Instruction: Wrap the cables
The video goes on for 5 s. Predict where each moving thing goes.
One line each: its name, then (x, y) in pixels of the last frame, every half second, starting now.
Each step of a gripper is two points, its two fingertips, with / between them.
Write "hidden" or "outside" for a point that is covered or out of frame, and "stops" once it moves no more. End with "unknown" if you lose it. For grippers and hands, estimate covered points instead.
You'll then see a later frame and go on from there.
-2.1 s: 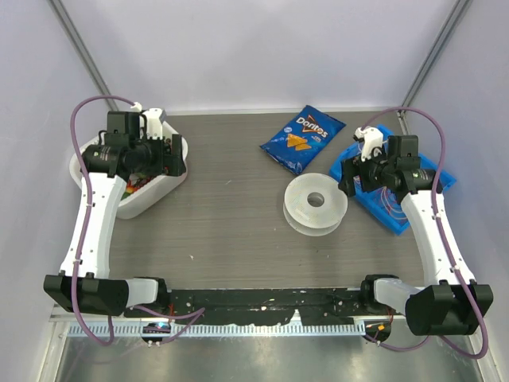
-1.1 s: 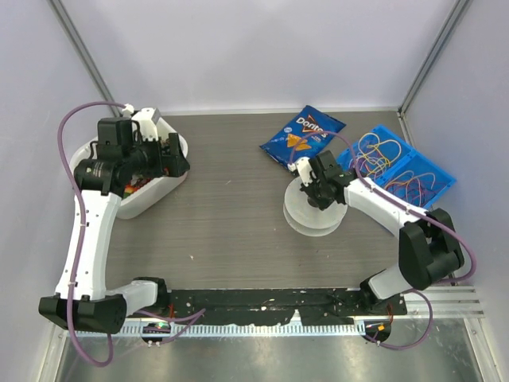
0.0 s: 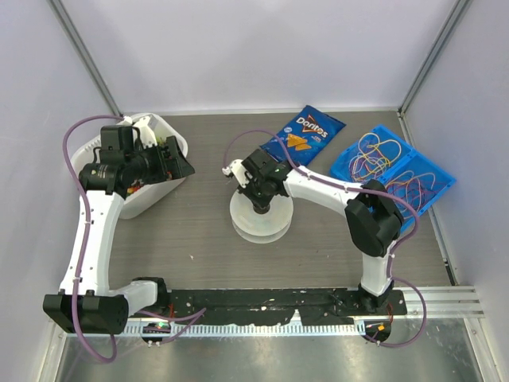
yellow cable: (375, 156) (375, 156) (375, 156) (375, 156) (376, 154) (379, 141) (388, 114) (391, 88) (356, 82) (321, 74) (310, 75)
robot's left gripper: (168, 175)/(193, 169) (172, 160)/(197, 160) (187, 162)/(209, 168) (197, 166)/(214, 176) (198, 167)/(215, 177) (198, 166)/(215, 176) (197, 164)/(215, 175) (197, 163)/(215, 173) (203, 157)/(219, 166) (215, 152)/(229, 162) (216, 145)/(229, 158)
robot's right gripper: (256, 206)/(257, 205) (316, 156)/(324, 151) (381, 146)/(392, 144) (376, 140)/(385, 138) (373, 141)/(377, 141) (391, 118)/(391, 118) (425, 75)/(426, 75) outside outside outside outside

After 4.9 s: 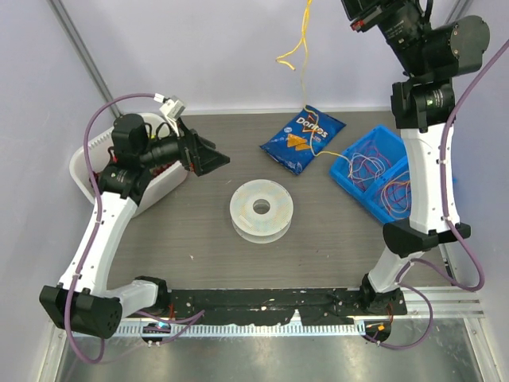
yellow cable: (304, 78) (330, 65) (320, 87) (338, 83) (330, 76) (335, 81) (330, 84) (328, 89) (331, 99) (300, 126) (285, 179)
robot's left gripper: (216, 146)/(229, 158) (216, 145)/(230, 158) (259, 154)/(270, 168) (299, 159)/(313, 169) (341, 144)/(348, 150) (356, 134)/(356, 134) (386, 149)/(386, 149) (382, 161)/(382, 161) (370, 174)/(370, 174) (328, 181)/(328, 181) (266, 221)/(267, 251)
robot's right gripper: outside outside outside outside outside outside outside outside outside (342, 51)/(342, 51) (317, 121)/(317, 121)

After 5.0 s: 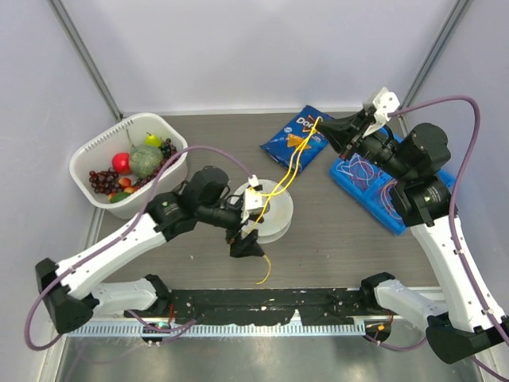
yellow cable: (283, 184) (286, 179) (283, 190) (287, 196) (288, 198) (288, 197) (288, 196) (291, 196) (300, 204) (296, 206) (288, 206)
robot's left gripper: (263, 221)/(264, 252) (213, 185)/(225, 201) (212, 168)/(225, 186) (227, 166)/(233, 191) (257, 183)/(257, 204) (268, 198)/(268, 207) (273, 190)/(273, 198) (267, 200)/(267, 200) (265, 178)/(265, 178) (272, 192)/(272, 192) (273, 203)/(273, 203)
robot's right gripper: (317, 122)/(317, 122) (313, 113)/(313, 113) (303, 140)/(303, 140) (299, 149)/(299, 149) (295, 154)/(295, 154) (295, 152)/(295, 152) (294, 152)/(294, 152) (300, 149)/(300, 149) (330, 196)/(340, 185) (308, 188)/(316, 171) (287, 199)/(289, 179)

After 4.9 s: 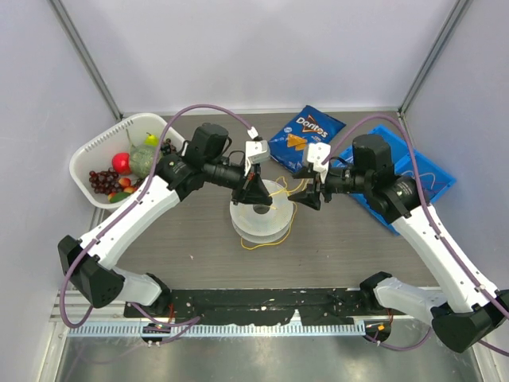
robot's left gripper: (273, 202)/(273, 203) (272, 202)/(272, 204) (259, 192)/(261, 204) (261, 193)/(263, 200) (268, 191)/(268, 191) (264, 176)/(264, 176) (260, 175)/(261, 175) (263, 177)/(263, 177) (263, 174)/(263, 174) stops
robot's right gripper: (289, 197)/(292, 177) (279, 195)/(279, 195) (280, 193)/(280, 193) (280, 194)/(280, 193) (279, 194)/(279, 194) (278, 200)/(286, 173) (277, 190)/(286, 160) (265, 187)/(269, 167) (265, 183)/(268, 170) (266, 180)/(267, 173) (267, 177)/(267, 176)

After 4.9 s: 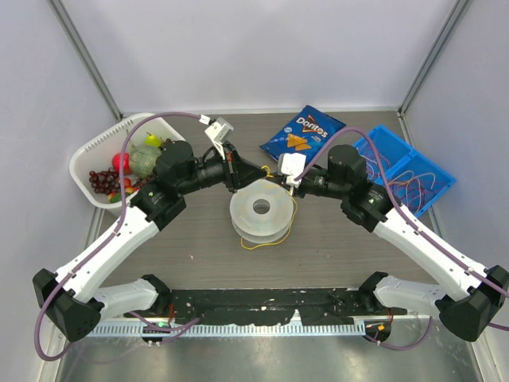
white plastic spool: (261, 211) (261, 211) (261, 211) (261, 211) (261, 211) (261, 211) (261, 211) (260, 212) (257, 217) (254, 222) (249, 226)
yellow cable: (290, 202) (291, 202) (291, 202) (291, 204) (291, 204) (292, 197) (317, 187) (339, 209) (327, 213) (315, 217) (304, 220)
robot's left gripper: (266, 172)/(266, 172) (266, 172)/(266, 172) (265, 172)/(265, 172) (265, 175)/(265, 175) (265, 178)/(265, 178) (244, 165)/(256, 175) (230, 190)/(249, 196) (235, 202)/(253, 205) (253, 196)/(253, 196) (244, 222)/(244, 223) (240, 215)/(242, 240)
robot's right gripper: (267, 178)/(267, 176) (266, 177)/(267, 175) (265, 180)/(266, 175) (265, 185)/(266, 179) (265, 183)/(266, 182) (281, 163)/(281, 163) (369, 102)/(369, 102) (368, 121)/(368, 121) (345, 151)/(345, 151) (322, 176)/(322, 176) (293, 200)/(293, 200)

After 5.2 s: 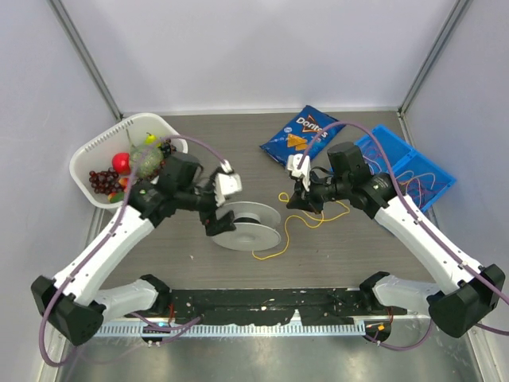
white plastic spool: (246, 226) (228, 228) (213, 233) (212, 233) (211, 232) (212, 232) (213, 232) (214, 233) (213, 235) (212, 230) (213, 218)
yellow cable: (301, 220) (287, 228) (284, 231) (282, 231) (280, 231) (273, 233) (272, 233) (271, 232) (271, 232) (273, 229) (277, 223)
robot's left gripper: (231, 199)/(236, 228) (227, 203)/(232, 223) (234, 209)/(234, 212) (233, 210)/(233, 211) (205, 194)/(210, 212) (210, 212)/(211, 223) (215, 210)/(215, 221) (217, 208)/(218, 215) (218, 213)/(218, 214) (216, 211)/(216, 212) (216, 193)/(217, 194)
robot's right gripper: (287, 205)/(287, 205) (265, 220)/(265, 220) (253, 225)/(253, 225) (247, 224)/(247, 224) (238, 224)/(238, 224) (230, 228)/(231, 228) (226, 222)/(226, 222) (223, 221)/(223, 221) (223, 219)/(223, 218) (229, 218)/(235, 207) (263, 198)/(273, 182)

